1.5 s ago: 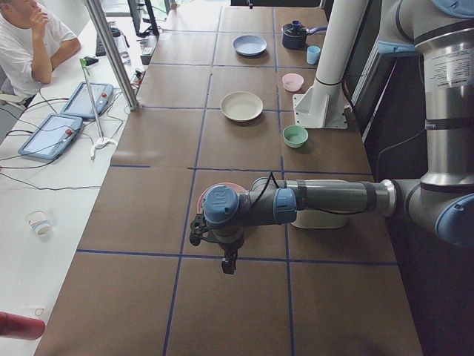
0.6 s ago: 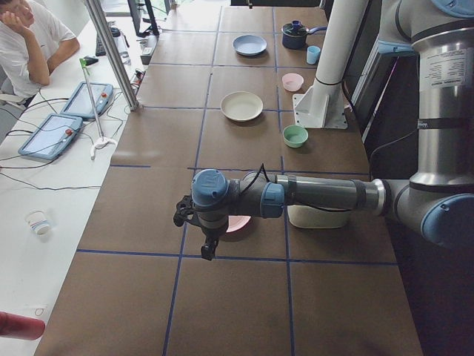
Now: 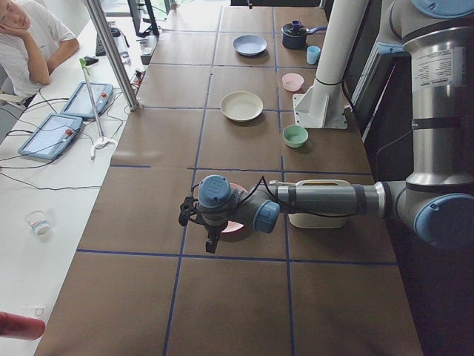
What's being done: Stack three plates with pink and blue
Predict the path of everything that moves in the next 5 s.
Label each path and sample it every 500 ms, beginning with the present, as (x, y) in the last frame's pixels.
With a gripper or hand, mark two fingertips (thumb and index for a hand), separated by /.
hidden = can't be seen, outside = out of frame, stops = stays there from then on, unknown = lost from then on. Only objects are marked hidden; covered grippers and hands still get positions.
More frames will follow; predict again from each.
pink plate: (225, 208) (225, 208) (225, 208) (225, 207) (226, 206) (225, 173) (223, 134) (229, 123) (235, 115) (242, 107) (243, 105)
robot's left gripper: (214, 247)/(220, 223) (219, 246)/(221, 225) (221, 239)/(222, 224) (223, 234)/(223, 229) (225, 229)/(225, 228) (226, 200)/(226, 199) (224, 156)/(224, 155) (237, 122)/(237, 122) (247, 115)/(247, 115) (245, 122)/(243, 111) (229, 152)/(233, 136)

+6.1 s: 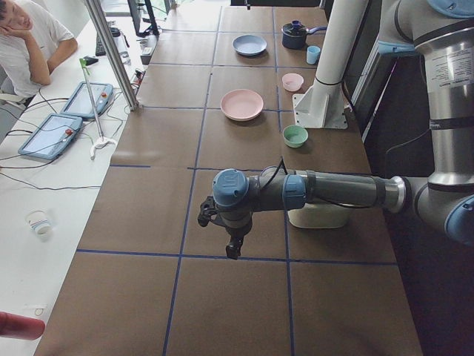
blue plate: (250, 45) (250, 45) (250, 46) (250, 47) (250, 48) (247, 56) (244, 70) (241, 85) (241, 92) (241, 97) (242, 102)
robot's right gripper: (248, 8)/(246, 3) (246, 23)/(246, 18) (245, 36)/(246, 32) (246, 38)/(247, 36) (248, 37)/(248, 37) (242, 39)/(243, 39) (237, 57)/(237, 57) (242, 77)/(242, 77) (247, 86)/(247, 85) (242, 84)/(244, 80) (228, 64)/(230, 57)

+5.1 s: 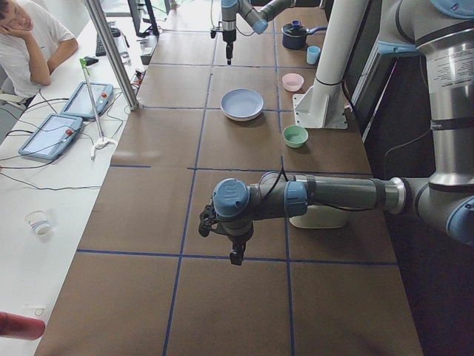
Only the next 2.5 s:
person's hand: (9, 30)/(1, 27) (12, 26)/(7, 21) stops
robot's right gripper: (226, 55)/(227, 48) (233, 19)/(230, 12) outside outside stops

